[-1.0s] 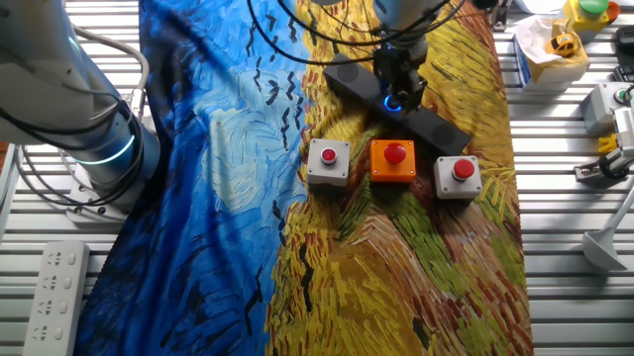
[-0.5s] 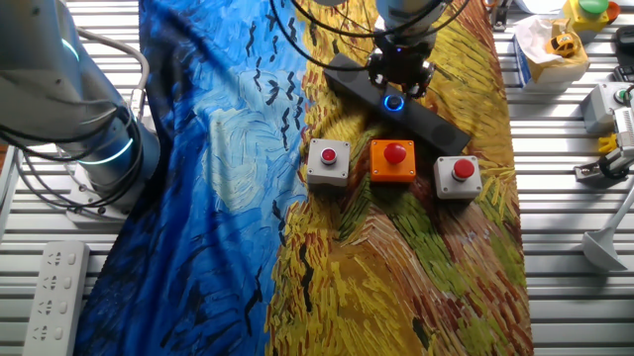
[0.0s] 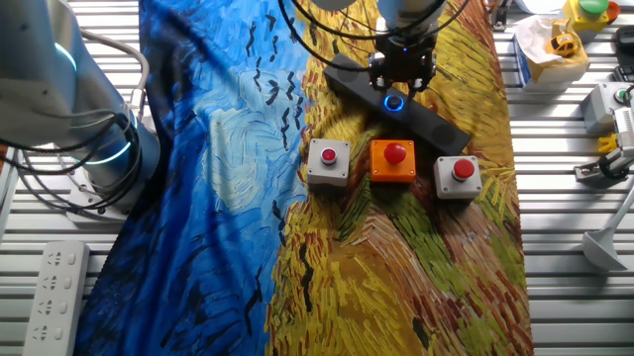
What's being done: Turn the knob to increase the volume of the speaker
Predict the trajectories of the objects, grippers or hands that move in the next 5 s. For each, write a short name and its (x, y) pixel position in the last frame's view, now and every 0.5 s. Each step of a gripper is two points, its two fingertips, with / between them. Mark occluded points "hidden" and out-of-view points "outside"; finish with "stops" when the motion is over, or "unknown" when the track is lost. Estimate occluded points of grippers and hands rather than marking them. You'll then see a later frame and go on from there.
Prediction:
gripper: (387, 98)/(407, 97) (387, 103)/(407, 101) (387, 103)/(406, 102) (391, 102)/(403, 104) (392, 101)/(402, 106) (394, 100)/(401, 108) (396, 96)/(401, 106) (391, 81)/(403, 107) (384, 80)/(405, 102) stops

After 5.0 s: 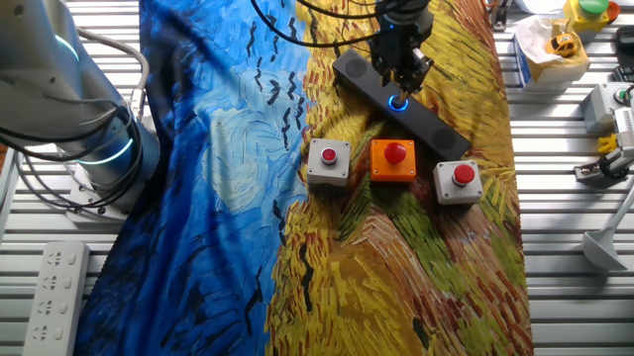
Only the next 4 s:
gripper: (382, 82)/(407, 100) (380, 80)/(409, 100) (394, 104)/(406, 111) (402, 108)/(402, 108) (403, 108)/(403, 108) (399, 133)/(399, 133) (402, 165)/(402, 165) (403, 170)/(403, 170) (405, 197)/(405, 197)

